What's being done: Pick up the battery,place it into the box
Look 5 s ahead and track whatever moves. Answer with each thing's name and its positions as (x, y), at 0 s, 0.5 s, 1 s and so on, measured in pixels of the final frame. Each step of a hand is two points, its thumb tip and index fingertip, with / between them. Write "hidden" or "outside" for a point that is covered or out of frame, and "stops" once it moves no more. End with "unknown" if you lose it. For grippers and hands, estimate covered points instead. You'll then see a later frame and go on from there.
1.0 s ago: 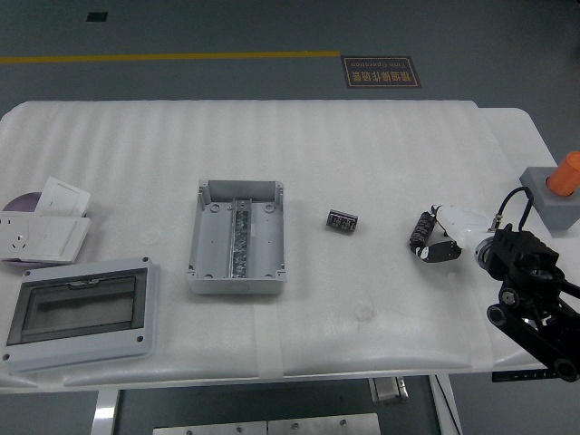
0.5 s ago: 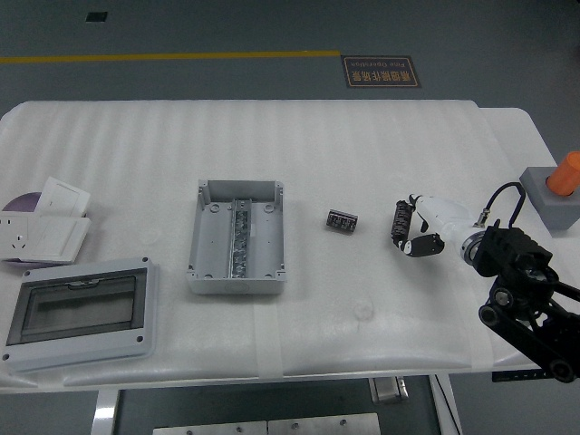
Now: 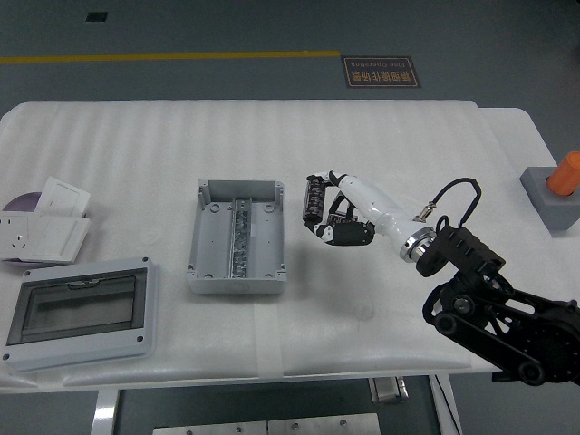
black cylindrical battery: (314, 201) (258, 228) (265, 248) stops
black cylindrical battery: (342, 220) (342, 220) (342, 220) (342, 220) (342, 220) (341, 221) (341, 226) (336, 224) (299, 213) (258, 222) (252, 236)
white and black robot hand: (306, 224)/(308, 179) (251, 252)/(249, 206) (256, 246)/(252, 198) (334, 227)/(333, 183) (335, 233)/(335, 197) (336, 233)/(335, 205) (337, 234)/(339, 215) (332, 232)/(335, 213) (295, 223)/(295, 202) (255, 235)/(250, 209) (269, 239)/(263, 205)

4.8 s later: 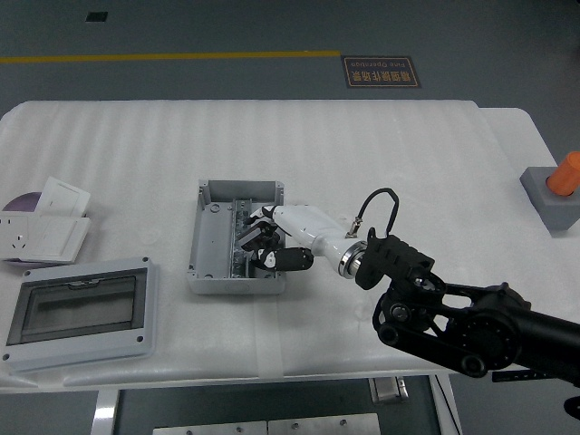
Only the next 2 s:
black cylindrical battery: (255, 237) (247, 236) (241, 236) stops
white and black robot hand: (254, 253)/(245, 222) (293, 218)/(292, 180) (340, 186)/(348, 145) (395, 172)/(414, 135) (449, 170)/(468, 127)

